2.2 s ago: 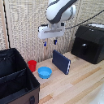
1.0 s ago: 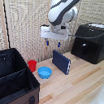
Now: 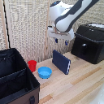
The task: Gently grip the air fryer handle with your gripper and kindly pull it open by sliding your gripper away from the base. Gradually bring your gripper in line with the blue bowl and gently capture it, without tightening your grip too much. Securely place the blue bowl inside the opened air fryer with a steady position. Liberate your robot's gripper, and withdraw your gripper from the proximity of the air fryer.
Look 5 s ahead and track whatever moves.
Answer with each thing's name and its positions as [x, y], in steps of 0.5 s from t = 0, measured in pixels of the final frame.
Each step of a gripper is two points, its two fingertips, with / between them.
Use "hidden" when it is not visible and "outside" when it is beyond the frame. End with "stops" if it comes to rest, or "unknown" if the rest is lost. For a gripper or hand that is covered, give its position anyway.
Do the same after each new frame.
gripper: [66, 44]/[58, 42] [71, 44]/[63, 41] [76, 47]/[70, 43] [81, 47]/[75, 44] [83, 48]/[78, 44] [84, 49]/[78, 45] [88, 50]/[81, 48] [89, 51]/[81, 50] [86, 51]/[81, 50] [85, 51]/[82, 50] [84, 52]/[80, 51]

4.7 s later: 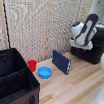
black air fryer drawer: [89, 49] [87, 50] [85, 51] [81, 54] [79, 55] stops
gripper: [85, 51]/[81, 51] [83, 52]/[79, 52] [80, 54]/[76, 53] [74, 58]/[71, 56] [71, 59]/[67, 58] [73, 51]/[66, 49] [74, 41]/[66, 40] [72, 41]/[63, 41] [68, 44]/[58, 43] [64, 48]/[54, 48] [59, 55]/[49, 55]

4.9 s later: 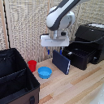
blue bowl: [45, 72] [45, 72] [45, 72] [45, 72] [44, 72] [44, 71] [44, 66] [43, 53] [46, 42] [53, 37] [61, 33]
gripper: [60, 53]/[50, 53] [57, 61]/[47, 61] [56, 67]/[46, 67] [56, 72]/[46, 72] [55, 73]/[46, 73] [52, 74]/[50, 74] [51, 67]/[51, 67] [50, 53]/[50, 53] [52, 39]/[52, 39] [59, 33]/[59, 33] [68, 34]/[68, 34]

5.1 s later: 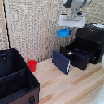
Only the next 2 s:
blue bowl: [63, 33] [69, 37] [73, 41] [73, 46] [74, 51]
gripper: [70, 34]/[69, 34] [78, 38]/[78, 38] [79, 42]/[78, 42] [79, 47]/[78, 47] [80, 52]/[80, 52]

